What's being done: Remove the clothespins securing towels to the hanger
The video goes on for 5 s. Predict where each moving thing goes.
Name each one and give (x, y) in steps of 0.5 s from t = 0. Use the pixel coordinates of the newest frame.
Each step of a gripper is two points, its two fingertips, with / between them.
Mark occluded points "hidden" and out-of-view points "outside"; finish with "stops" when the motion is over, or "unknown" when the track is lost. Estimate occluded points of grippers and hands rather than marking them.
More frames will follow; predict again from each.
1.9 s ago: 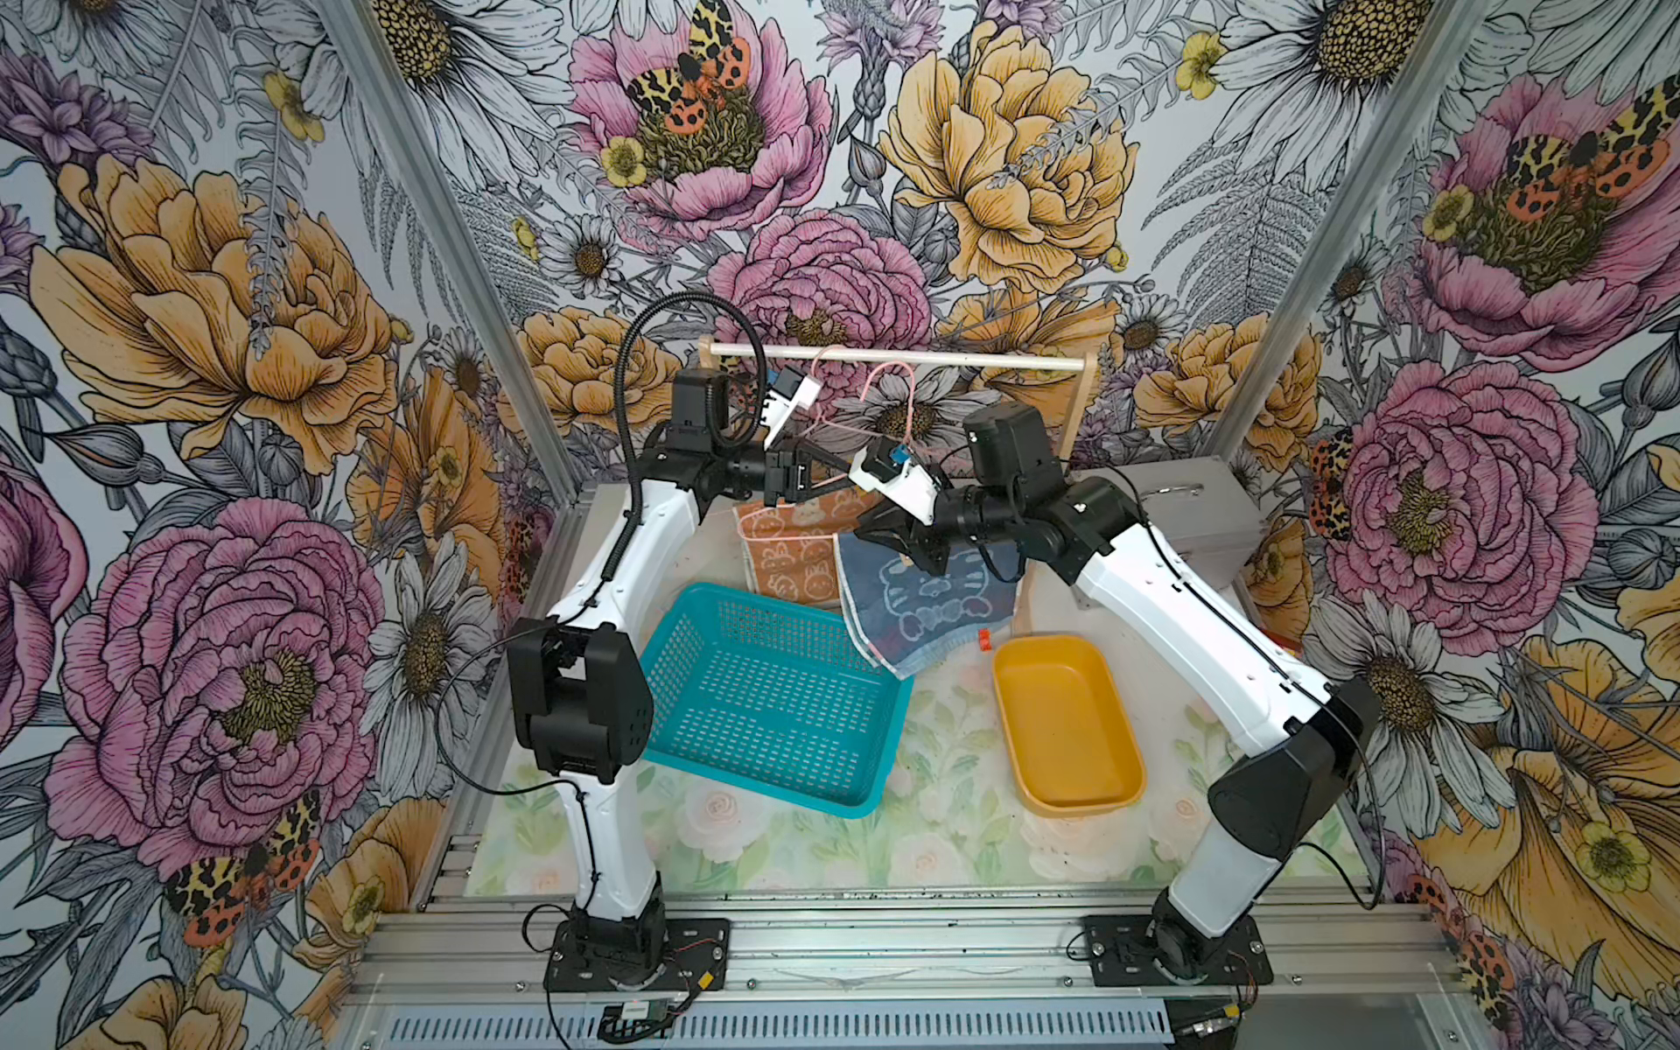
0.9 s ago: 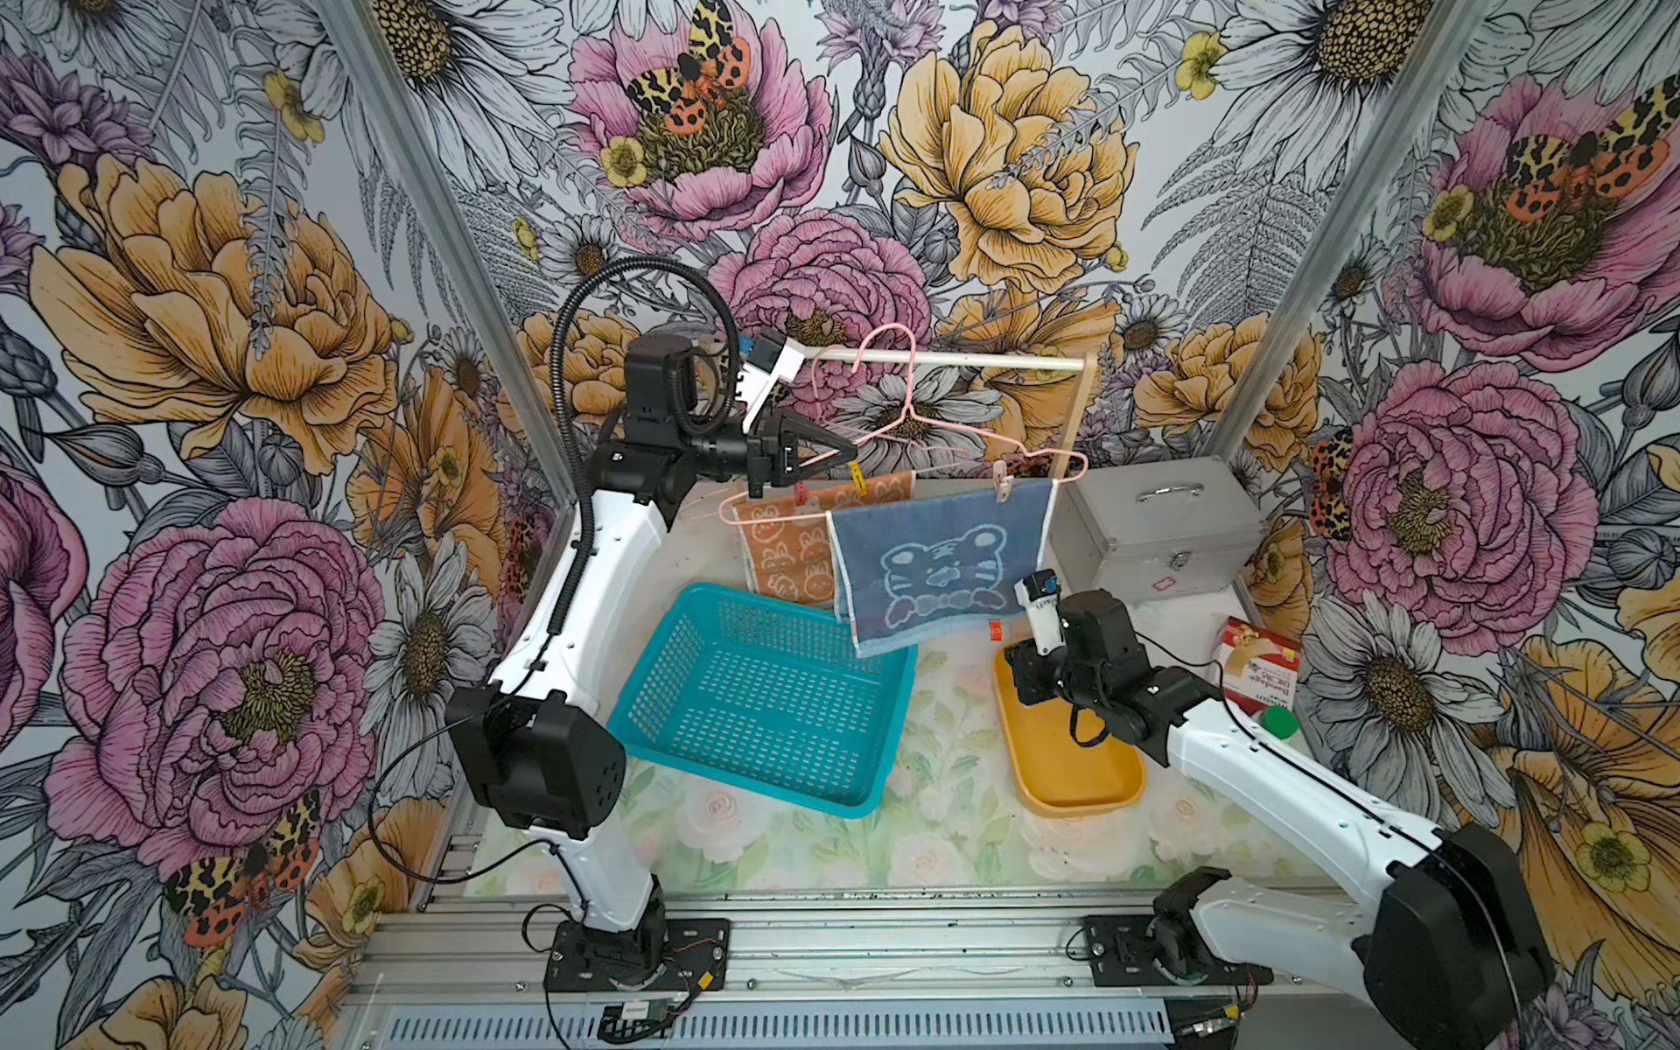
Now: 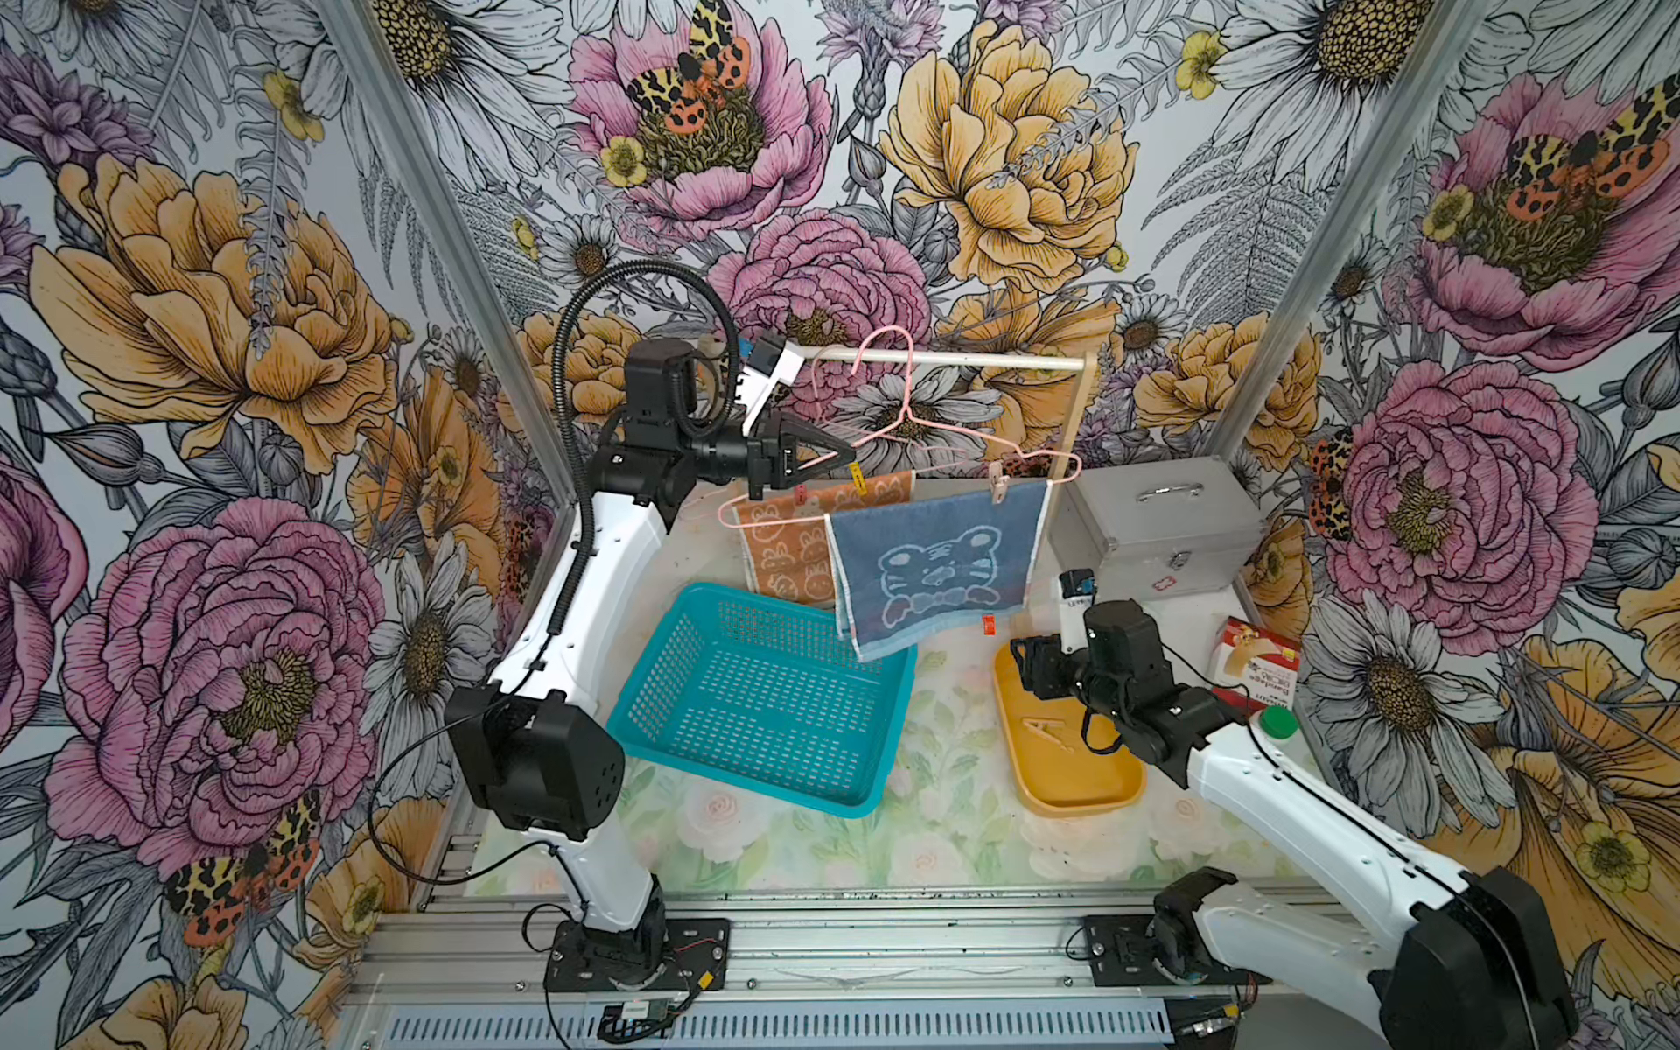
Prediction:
blue bear towel: (932, 564) (929, 565) (920, 568) (896, 570) (864, 570) (856, 577) (858, 577) (864, 579) (866, 583) stops
pale pink clothespin: (1000, 483) (997, 484) (990, 486) (963, 486) (929, 488) (921, 491) (921, 491) (925, 497) (927, 501) hidden hidden
robot's right gripper: (1012, 645)/(1051, 641) (1013, 557)/(1049, 539) (1000, 509)/(1034, 480) (975, 507)/(1000, 481) (918, 508)/(942, 483) (921, 512)/(949, 477) (922, 505)/(944, 466) (907, 517)/(925, 479) (894, 520)/(908, 487) (890, 507)/(896, 490) (889, 506)/(894, 494)

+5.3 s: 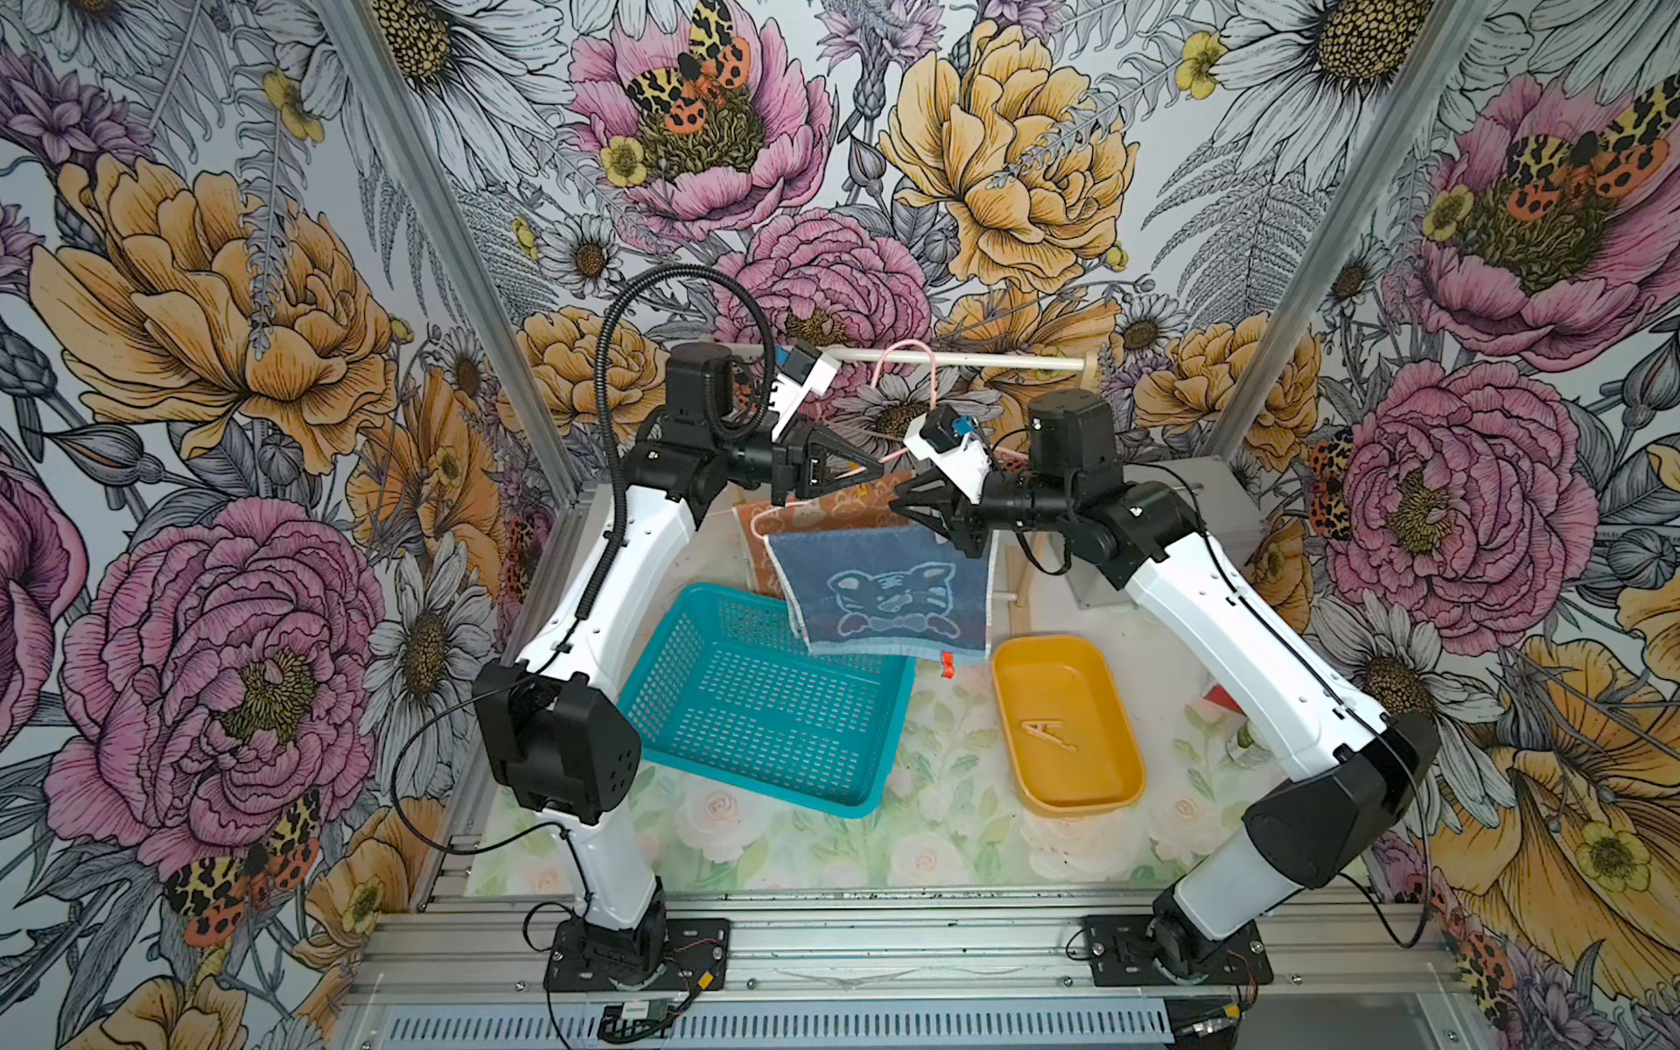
blue bear towel: (879, 588) (879, 596) (858, 580) (856, 567) stops
pink hanger: (921, 462) (924, 465) (908, 438) (908, 425) (908, 423) (908, 423) (908, 425) (910, 434) (905, 429) (895, 426) (890, 425)
pale pink clothespin: hidden (935, 499) (942, 514) (1010, 641) (1022, 679) (1023, 693) stops
robot's left gripper: (880, 468)/(880, 469) (881, 465)/(881, 466) (860, 451)/(860, 451) (854, 440)/(855, 441) (855, 441)/(855, 442) (855, 441)/(855, 442) (854, 442)/(854, 443) (857, 454)/(857, 455) (853, 452)/(854, 454) (838, 441)/(839, 442) (839, 440)/(839, 441)
robot's right gripper: (892, 504)/(897, 492) (896, 486)/(901, 474) (938, 514)/(945, 503) (1016, 643)/(1026, 640) (1020, 665)/(1031, 665) (1019, 651)/(1064, 648) (1002, 592)/(1030, 581) (958, 560)/(978, 548) (951, 551)/(953, 550) stops

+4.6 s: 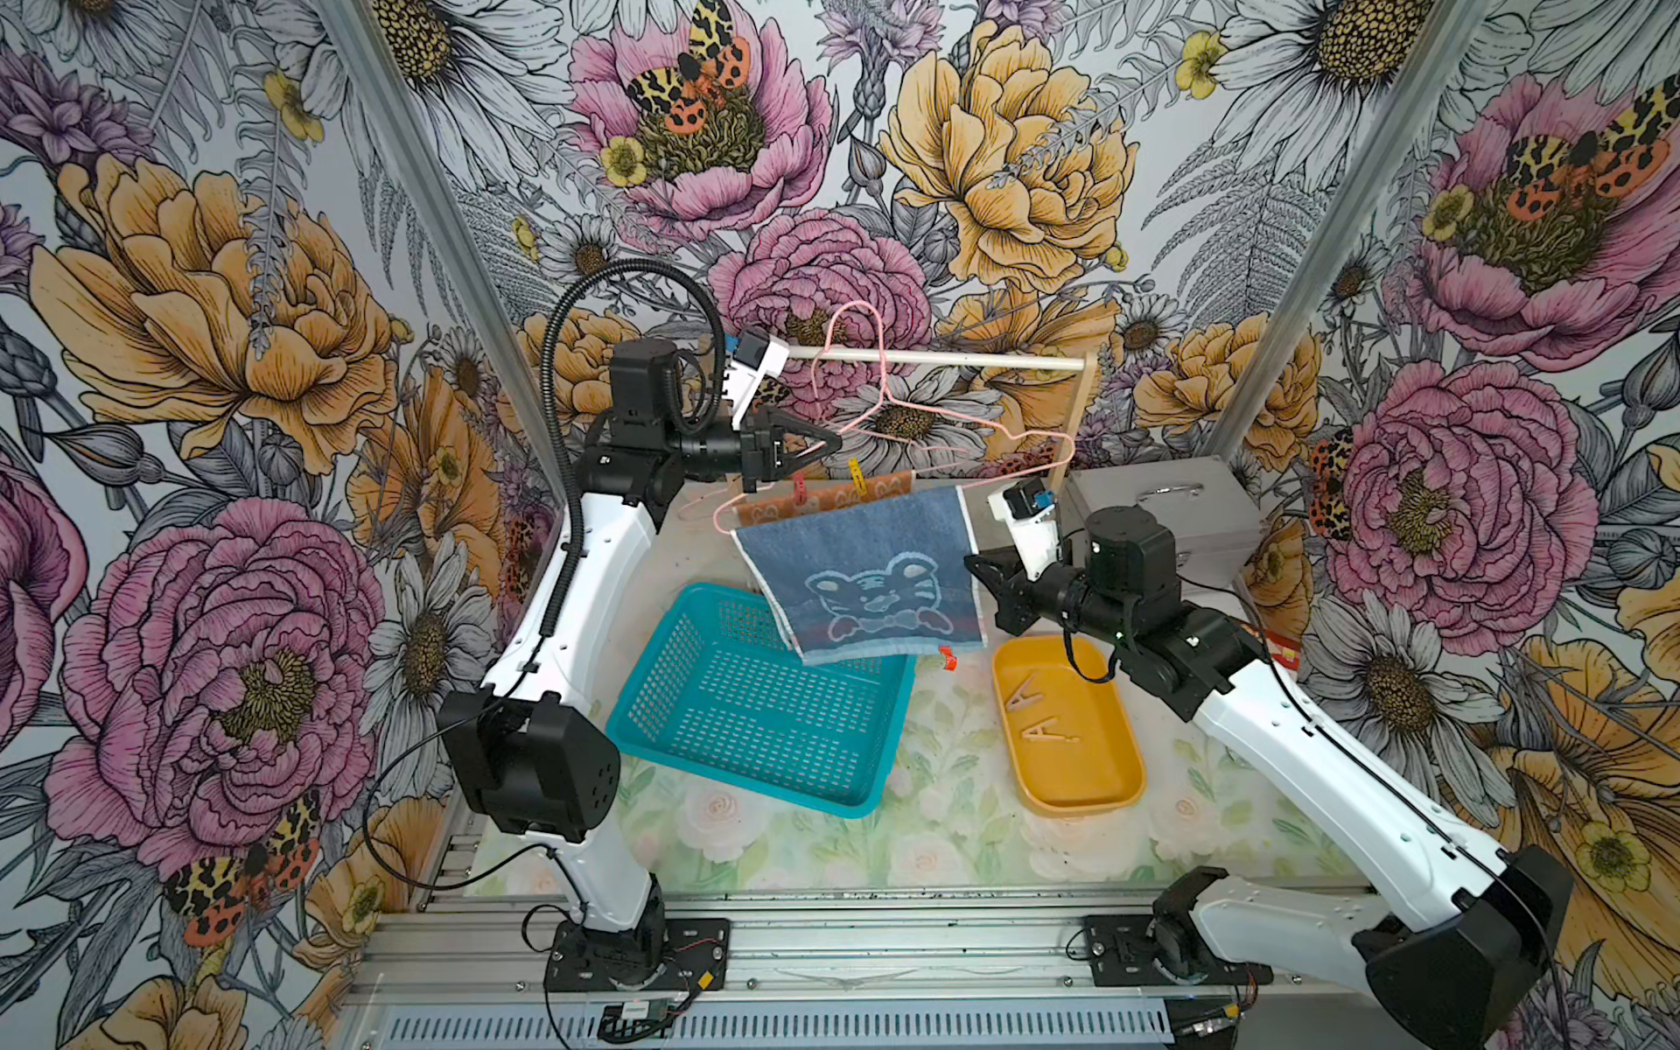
blue bear towel: (858, 570) (849, 567) (839, 565) (831, 564) (832, 566) (845, 552) (888, 540) (940, 539) (869, 595) (818, 654) (766, 714)
pink hanger: (892, 425) (889, 425) (886, 425) (885, 425) (883, 425) (863, 415) (857, 419) (846, 469) (856, 472) (882, 496) (908, 520)
robot's left gripper: (838, 440)/(839, 442) (839, 441)/(840, 442) (838, 438)/(839, 439) (838, 438)/(838, 439) (837, 437)/(837, 438) (818, 426)/(818, 426) (814, 424)/(814, 424) (814, 465)/(815, 465) (820, 458)/(821, 459) (816, 453)/(816, 454) (868, 513)/(868, 514)
robot's right gripper: (966, 561)/(968, 560) (950, 562)/(954, 558) (922, 560)/(934, 551) (923, 543)/(928, 539) (929, 531)/(933, 528) (940, 524)/(941, 523) (948, 469)/(950, 468) (965, 398)/(966, 396) (822, 481)/(823, 479) (779, 579)/(794, 551) (939, 475)/(962, 444)

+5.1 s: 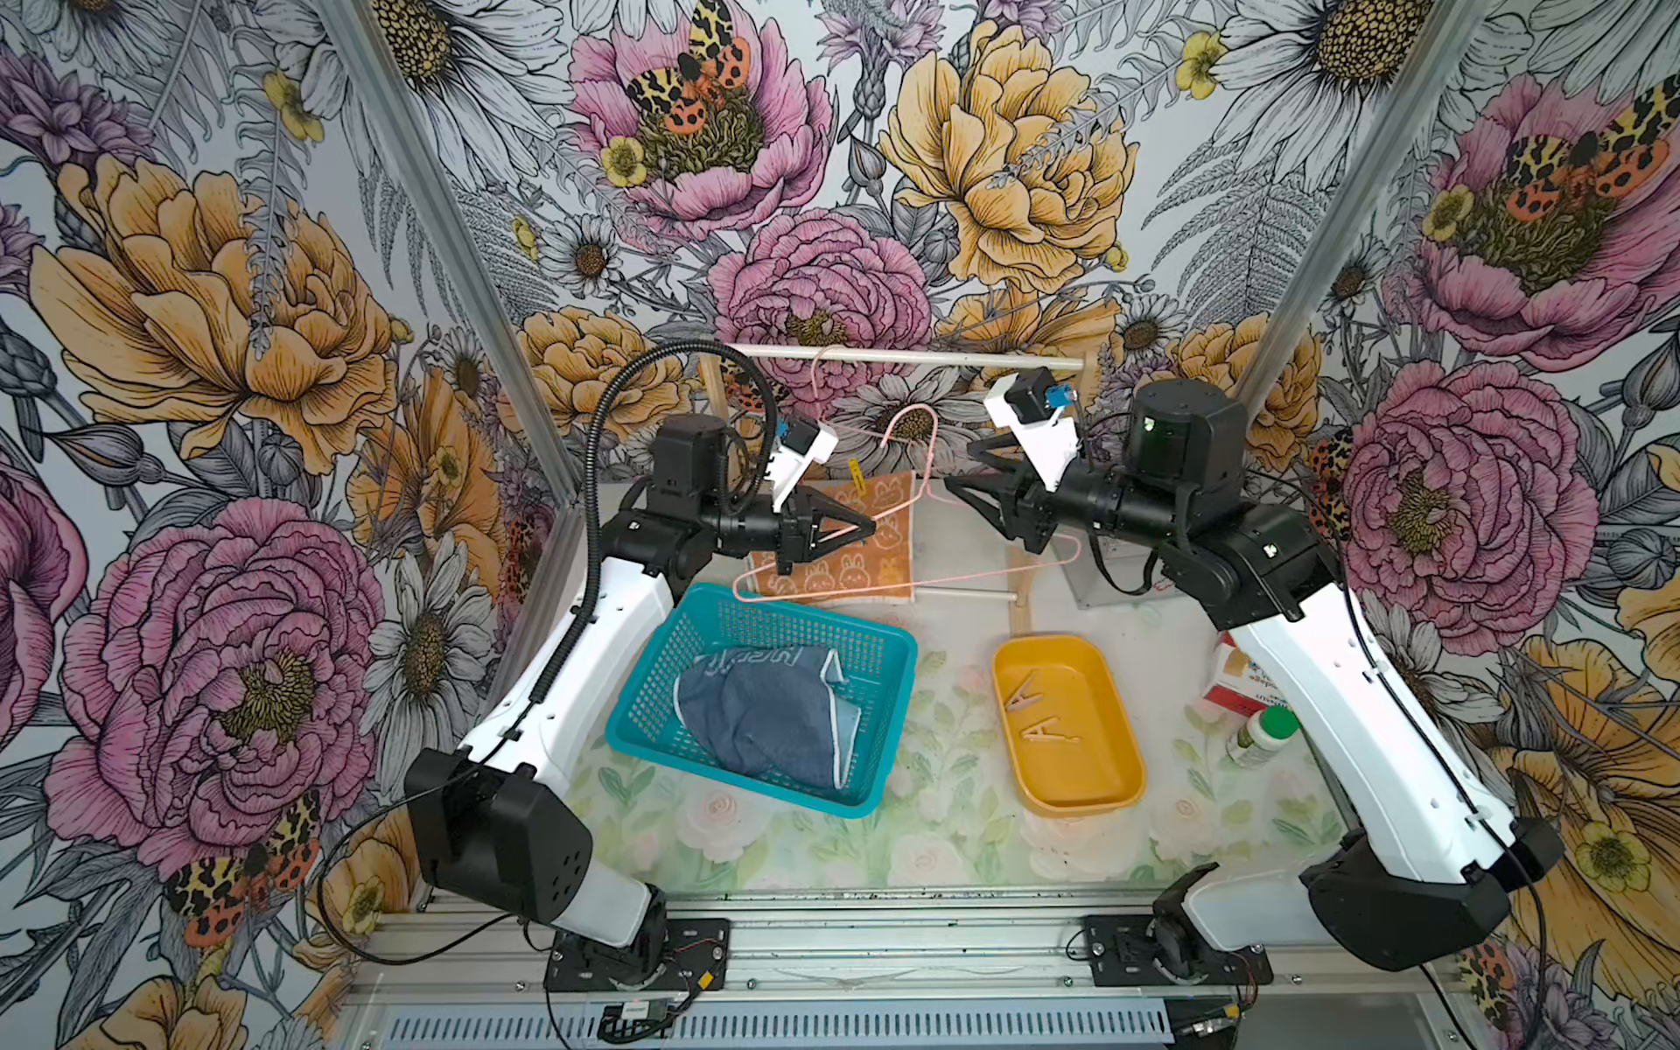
pink hanger: (908, 528) (910, 534) (917, 540) (925, 545) (987, 535) (1078, 521) (1125, 502) (1100, 488) (1071, 484) (1057, 485) (1050, 485)
robot's left gripper: (872, 525)/(872, 526) (867, 533)/(868, 534) (868, 539)/(869, 541) (864, 533)/(867, 542) (839, 508)/(859, 536) (824, 500)/(850, 523) (815, 494)/(844, 515) (794, 484)/(825, 501) (784, 482)/(816, 498) (781, 478)/(811, 493) (770, 471)/(803, 487)
robot's right gripper: (946, 482)/(968, 451) (950, 524)/(966, 494) (936, 529)/(946, 507) (941, 527)/(942, 524) (1002, 504)/(1004, 502) (1083, 487)/(1086, 485) (1142, 468)/(1145, 466) (1096, 444)/(1099, 442) (1059, 437)/(1061, 435) (1050, 451)/(1052, 449) (1045, 459)/(1069, 443)

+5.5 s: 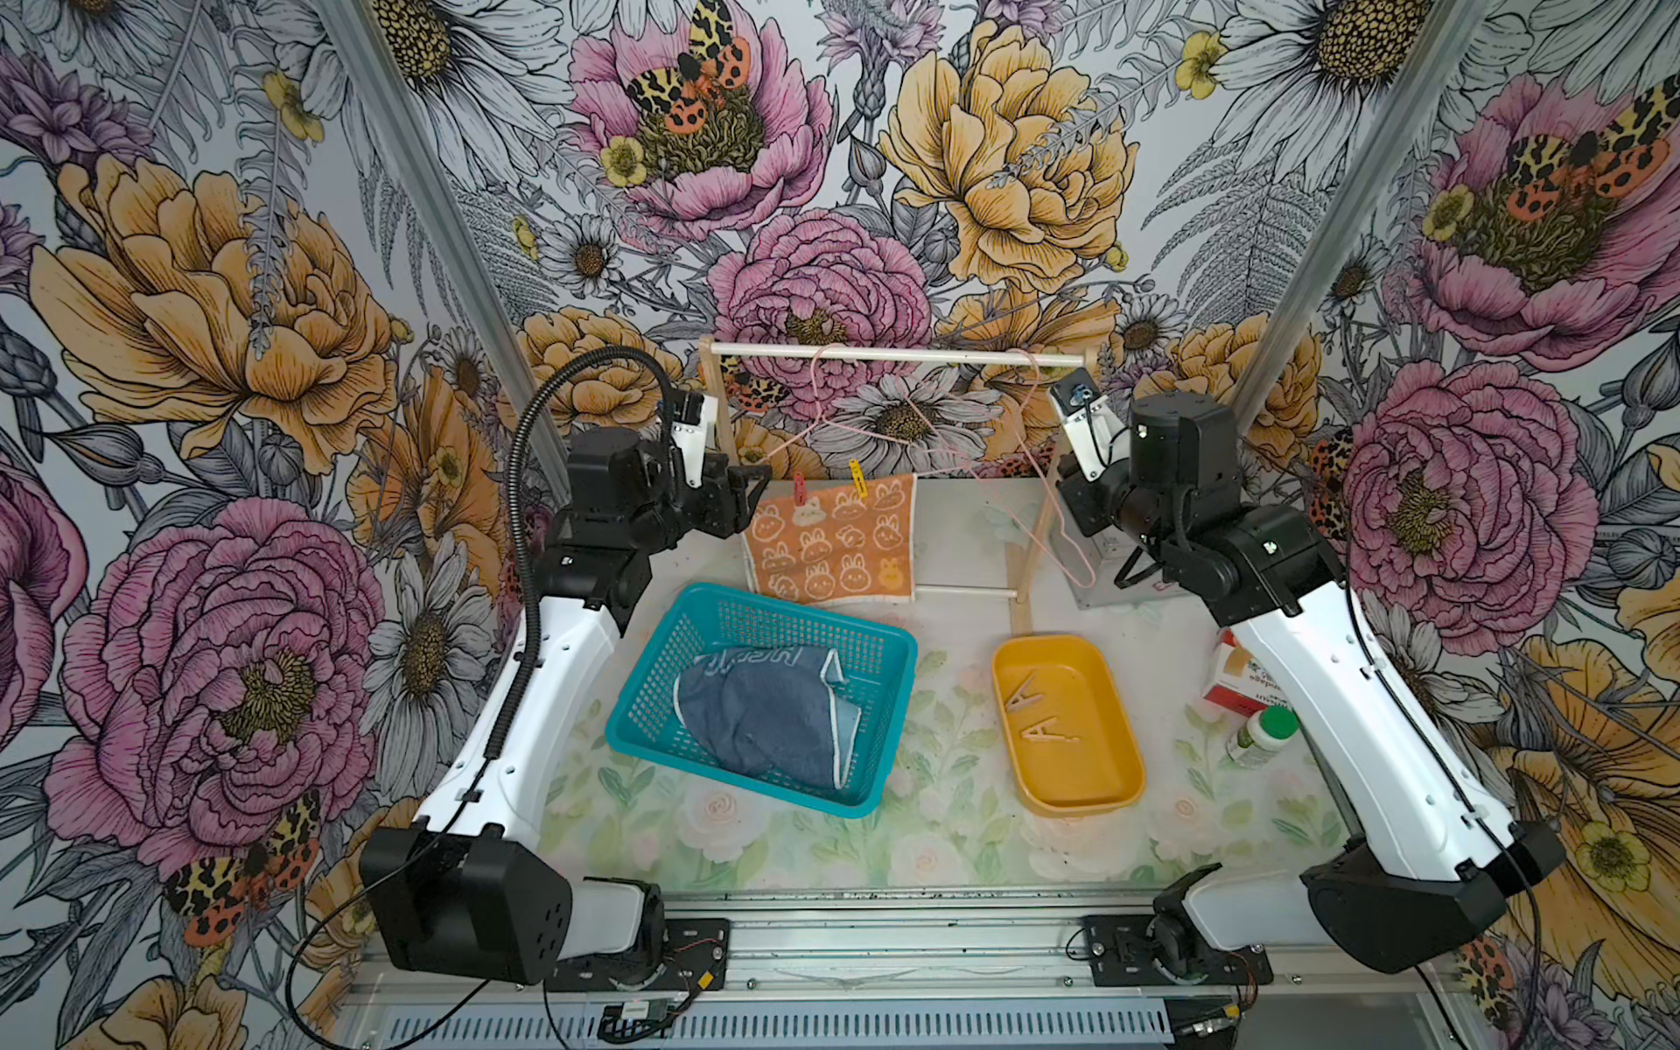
pink hanger: (1045, 483) (1035, 483) (1026, 483) (1011, 483) (1003, 483) (995, 480) (994, 478) (1003, 478) (1014, 478) stops
orange patterned towel: (827, 541) (827, 541) (827, 541) (827, 541) (828, 534) (828, 514) (821, 517) (821, 562) (827, 590) (837, 608) (844, 614)
pink hanger: (824, 446) (824, 446) (824, 446) (824, 446) (824, 444) (819, 427) (808, 409) (814, 443) (820, 472) (828, 489) (835, 496)
yellow clothespin: (858, 480) (858, 480) (858, 480) (858, 480) (854, 471) (850, 443) (842, 433) (853, 463) hidden hidden hidden
red clothespin: (798, 491) (798, 491) (798, 491) (798, 491) (798, 486) (795, 465) (782, 461) (790, 496) (793, 523) (799, 536) (803, 537)
robot's left gripper: (728, 460)/(769, 472) (773, 428)/(811, 458) (788, 419)/(817, 445) (795, 429)/(809, 443) (804, 437)/(805, 438) (801, 414)/(802, 415) (775, 393)/(776, 394) (793, 430)/(794, 431) (795, 463)/(795, 464) (803, 469)/(804, 470) (814, 477)/(814, 478)
robot's right gripper: (1065, 458)/(1095, 441) (1051, 474)/(1080, 455) (1040, 475)/(1068, 456) (1036, 476)/(1064, 458) (1037, 476)/(1063, 458) (1033, 478)/(1059, 459) (967, 507)/(986, 481) (871, 547)/(880, 519) (816, 547)/(821, 517) (793, 554)/(797, 523) (790, 550)/(794, 517)

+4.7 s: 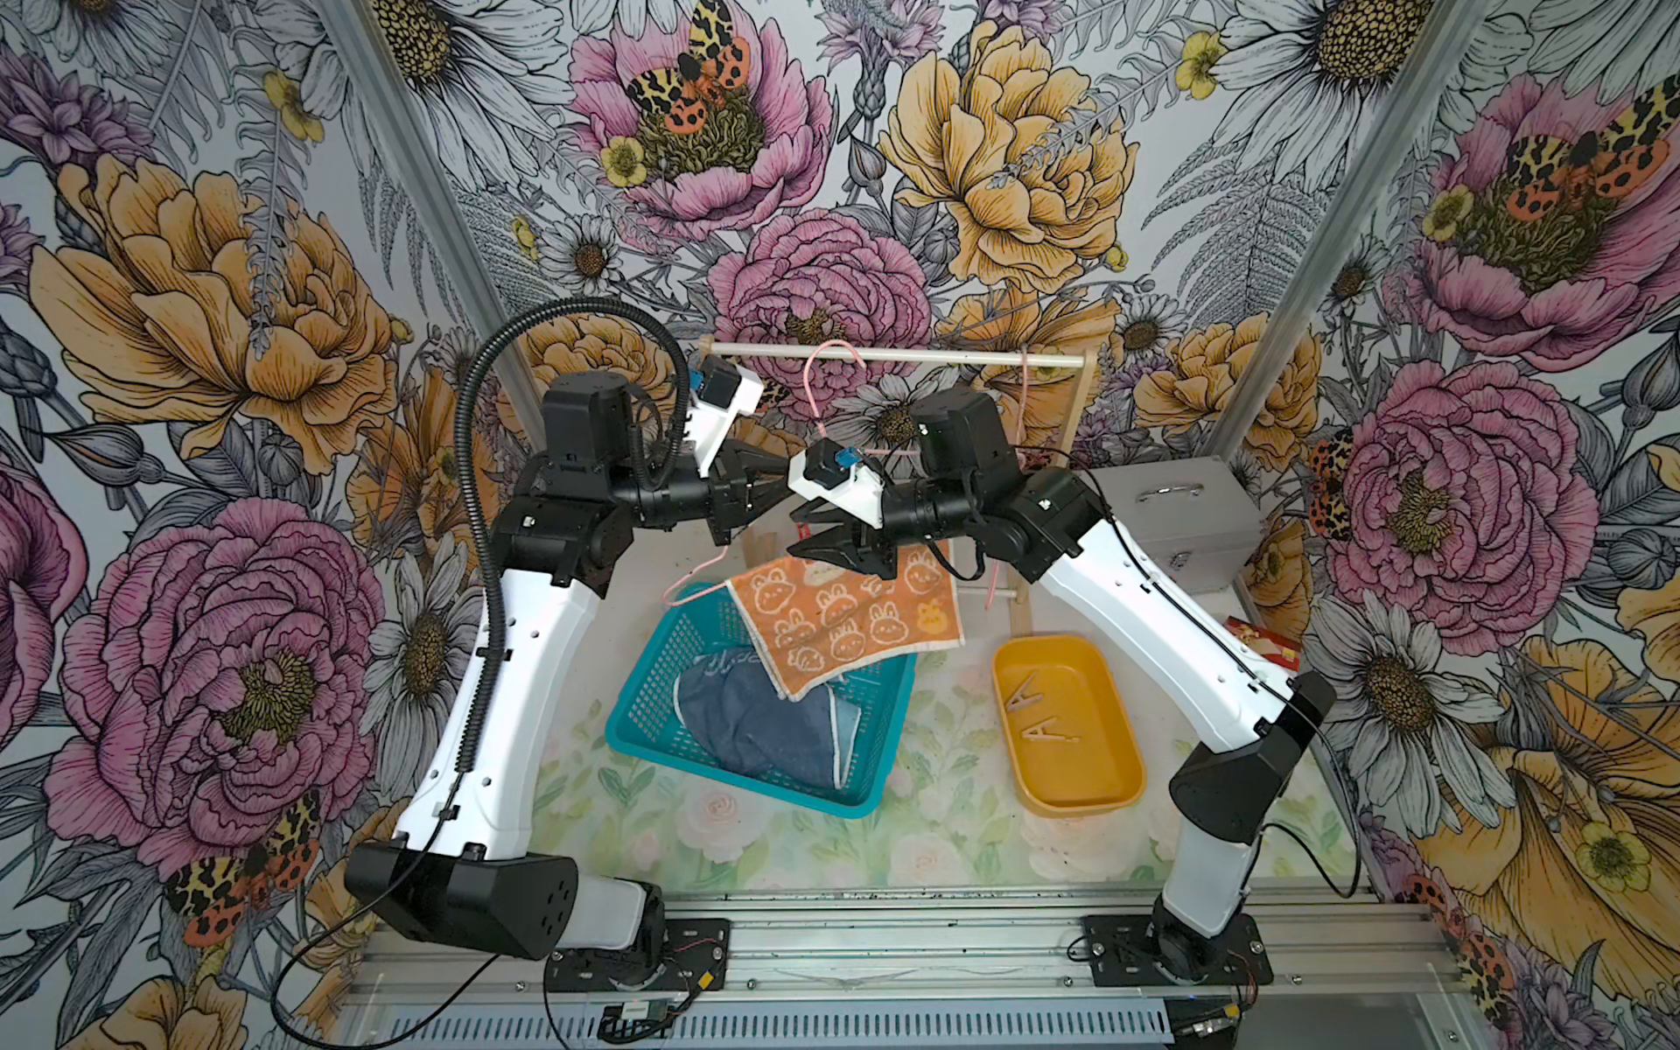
robot's right gripper: (792, 549)/(795, 518) (785, 548)/(790, 511) (785, 539)/(793, 502) (778, 545)/(783, 510) (779, 552)/(783, 527) (772, 545)/(776, 523) (762, 549)/(765, 529) (759, 549)/(762, 524) (755, 548)/(757, 531) (755, 541)/(756, 537) (768, 538)/(769, 534)

